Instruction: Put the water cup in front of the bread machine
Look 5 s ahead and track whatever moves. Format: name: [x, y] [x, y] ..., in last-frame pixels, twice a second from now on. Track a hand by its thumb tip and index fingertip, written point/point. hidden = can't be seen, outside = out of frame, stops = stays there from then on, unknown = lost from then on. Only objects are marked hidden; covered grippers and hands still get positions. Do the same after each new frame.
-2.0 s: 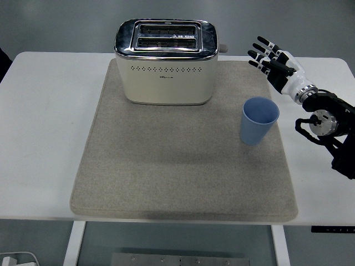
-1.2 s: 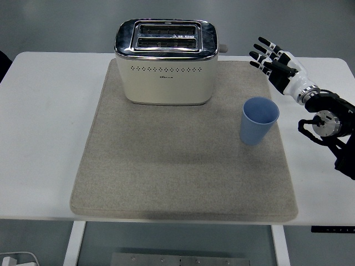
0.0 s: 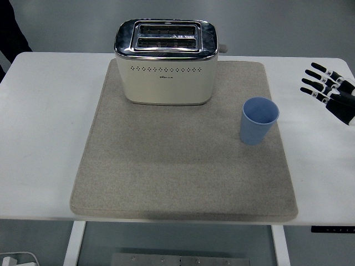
blue plastic cup: [258, 120] [258, 120] [258, 120] [258, 120] [258, 120] [253, 123] [251, 123] [248, 122] [243, 119] [218, 113] [197, 113]
black and white five-fingered robot hand: [312, 84]/[312, 64] [316, 99]/[313, 76] [302, 115]/[298, 88] [282, 126]/[282, 95] [265, 131]/[270, 100] [254, 133]/[263, 103] [243, 133]/[251, 105] [237, 130]/[242, 102] [231, 124]/[239, 101] [206, 118]/[215, 96] [185, 118]/[194, 95]

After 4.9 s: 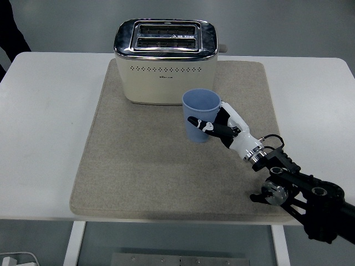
blue plastic cup: [200, 114] [189, 110] [182, 108] [185, 105] [187, 106] [185, 110] [178, 113] [180, 112] [180, 114] [181, 116] [181, 116]
black and white five-fingered robot hand: [188, 119]/[197, 96] [175, 115]/[185, 92] [168, 113]/[177, 90] [170, 110]/[180, 87] [172, 111]/[182, 87] [172, 114]/[181, 84] [168, 113]/[176, 81] [175, 114]/[183, 83] [182, 115]/[189, 83] [193, 118]/[200, 87] [213, 116]/[220, 86]

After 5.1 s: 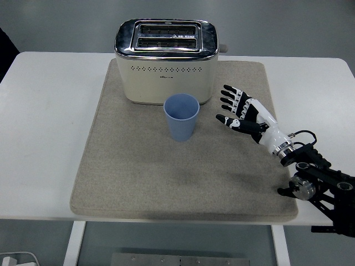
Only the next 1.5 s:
black and white five-fingered robot hand: [216, 116]/[224, 86] [243, 91]/[252, 67] [250, 72]/[259, 54] [250, 71]/[260, 54]

